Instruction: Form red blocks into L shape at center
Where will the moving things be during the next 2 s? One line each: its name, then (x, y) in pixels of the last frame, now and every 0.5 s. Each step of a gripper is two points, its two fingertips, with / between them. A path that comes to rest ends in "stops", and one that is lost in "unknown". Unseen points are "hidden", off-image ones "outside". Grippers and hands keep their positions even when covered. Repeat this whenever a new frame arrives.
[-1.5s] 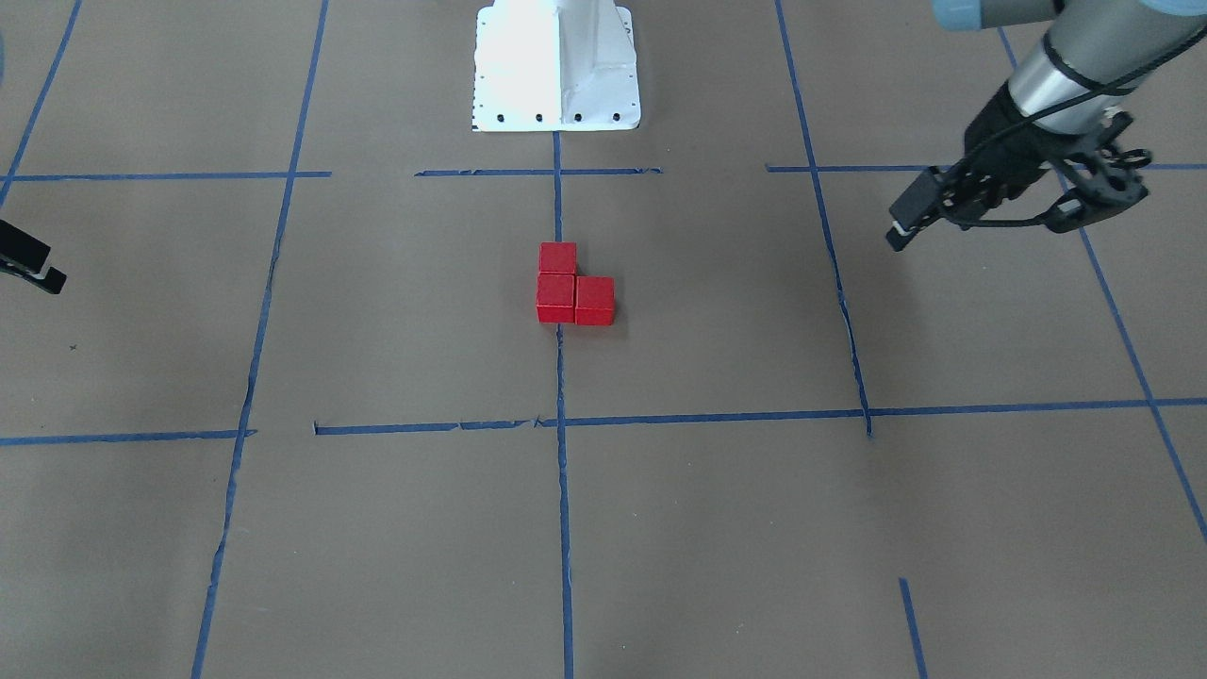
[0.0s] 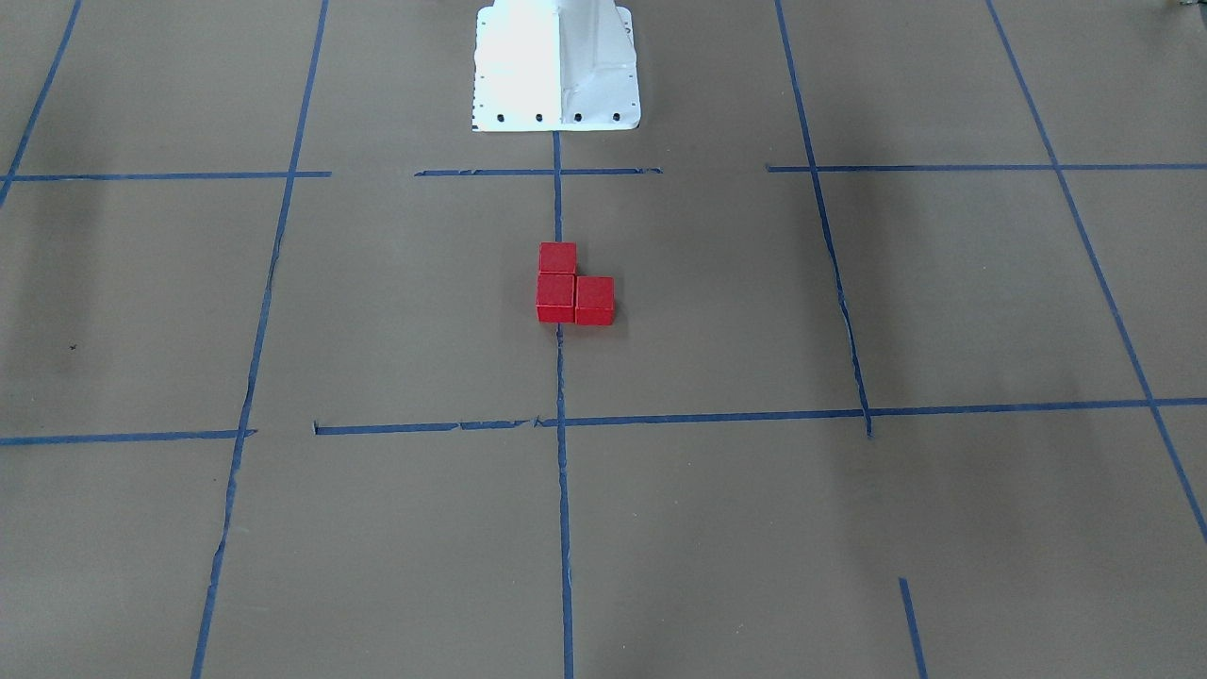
robot's left gripper: outside outside outside stops

